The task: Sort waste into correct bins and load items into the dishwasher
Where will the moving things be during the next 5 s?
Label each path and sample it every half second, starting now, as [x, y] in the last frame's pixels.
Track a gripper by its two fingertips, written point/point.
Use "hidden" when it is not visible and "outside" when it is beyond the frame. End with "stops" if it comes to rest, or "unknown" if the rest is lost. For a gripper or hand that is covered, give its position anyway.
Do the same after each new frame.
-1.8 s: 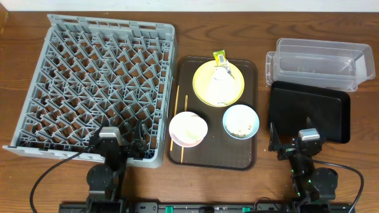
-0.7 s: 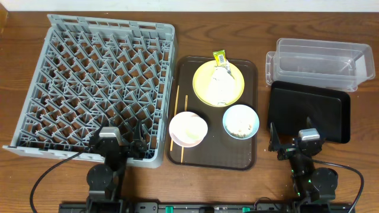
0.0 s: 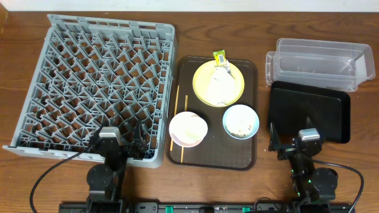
crumpled white napkin: [220, 86] [220, 86] [220, 86] [220, 86] [231, 72] [281, 59] [302, 64] [297, 69] stops
yellow-green snack wrapper: [223, 69] [223, 69] [223, 69] [223, 69] [222, 69] [223, 69] [223, 69] [223, 69] [229, 64] [277, 43] [332, 54]
robot's left gripper: [109, 121]/[139, 121] [106, 131]/[137, 128] [106, 134]/[137, 129] stops
robot's right gripper: [272, 123]/[305, 119] [272, 112]/[303, 110] [252, 83]/[276, 79] [210, 88]/[231, 81] [220, 94]/[220, 94] [293, 60]/[293, 60] [299, 53]/[316, 61] [230, 69]/[247, 68] [223, 80]/[230, 79] [281, 44]/[281, 44] [313, 51]/[321, 66]

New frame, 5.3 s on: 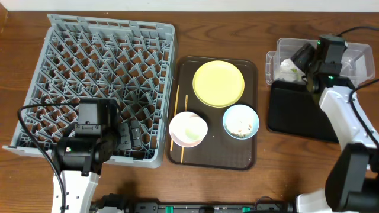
light blue bowl: [240, 121] [240, 121] [240, 121] [240, 121] hidden hidden [280, 102] [283, 100] [297, 100] [317, 103] [318, 100]
rice food scraps: [240, 125] [240, 125] [240, 125] hidden hidden hidden [285, 109] [288, 111] [293, 115] [300, 112] [301, 112]
robot's right gripper: [300, 50]/[316, 63] [249, 96]/[271, 96] [225, 132]/[235, 127] [225, 134]/[227, 133] [226, 128]/[226, 128] [247, 101]/[247, 101] [274, 95]/[274, 95] [284, 92]/[284, 92] [305, 92]/[305, 92] [328, 97]/[328, 97] [309, 91]/[309, 91]

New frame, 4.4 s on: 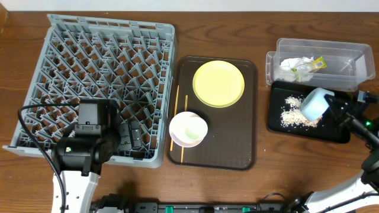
light blue bowl: [316, 104] [318, 100] [319, 97] [310, 88] [263, 63] [218, 64] [221, 71] [219, 79] stops
robot's right gripper: [326, 96]/[326, 96] [315, 93]/[315, 93] [325, 83]/[325, 83] [321, 83]/[321, 83] [256, 59]/[256, 59] [207, 72]/[207, 72] [212, 84]/[212, 84] [206, 97]/[216, 91] [201, 110]/[213, 104] [202, 124]/[209, 121] [200, 128]/[207, 125]

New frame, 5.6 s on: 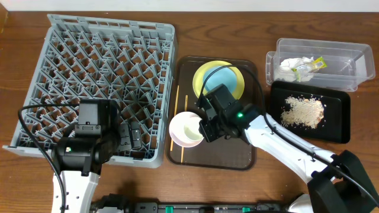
white cup: [192, 128] [198, 127] [213, 98] [216, 90] [215, 93] [213, 94] [211, 93] [184, 85] [157, 100] [129, 115] [113, 123]
robot's left gripper: [106, 137]/[137, 132] [106, 137]/[137, 132] [137, 116]/[163, 116] [196, 86]/[203, 96] [220, 92]/[225, 106] [222, 91]/[227, 103] [223, 91]/[227, 103] [171, 77]/[184, 78] [95, 119]/[112, 108] [101, 132]/[118, 121] [100, 112]/[128, 101]
robot's right gripper: [200, 131]/[205, 129] [203, 130]/[203, 130] [234, 89]/[234, 89] [228, 85]/[228, 85] [227, 85]/[227, 85] [222, 88]/[222, 88] [222, 89]/[222, 86] [230, 95]/[234, 94] [262, 110]/[270, 110] [268, 111]/[276, 110] [265, 112]/[284, 111]

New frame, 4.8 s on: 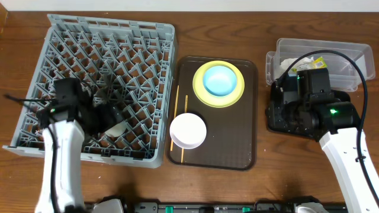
pale pink bowl: [188, 131] [188, 131] [188, 131] hidden [163, 80] [136, 79] [120, 82] stops
wooden chopstick: [184, 129] [184, 129] [184, 129] [188, 128] [194, 128] [194, 128] [194, 128] [194, 128] [194, 128] [194, 128] [190, 126]
robot's left gripper: [95, 132]/[120, 116] [160, 109]/[189, 115] [202, 135]/[217, 145] [210, 136]/[211, 137] [174, 80]/[175, 80] [133, 68]/[133, 68] [106, 77]/[105, 69] [83, 82]/[92, 68] [139, 105]/[167, 100] [185, 118]/[206, 119] [193, 124]/[195, 124]
robot's right gripper: [266, 112]/[279, 111] [279, 110]/[304, 114] [279, 112]/[303, 116] stops

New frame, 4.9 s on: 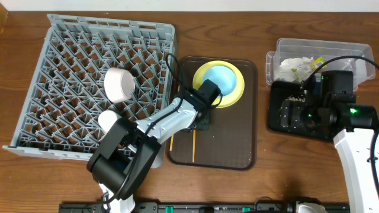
wooden chopstick: [194, 128] [175, 117] [163, 111] hidden [159, 115] [159, 115] [159, 115] [159, 115] [159, 115] [157, 115] [154, 115]
wooden chopstick: [175, 118] [175, 118] [175, 118] [175, 118] [176, 119] [178, 119] [179, 118] [176, 114] [174, 110] [167, 111] [159, 114]
robot's left gripper: [191, 123]/[197, 124] [188, 122]/[189, 122] [154, 96]/[156, 96] [160, 95]/[178, 98] [173, 118]/[191, 120] [175, 123]/[191, 124] [178, 126]/[195, 126] [185, 126]/[190, 126] [179, 126]/[180, 126] [154, 100]/[155, 100] [146, 100]/[162, 102]

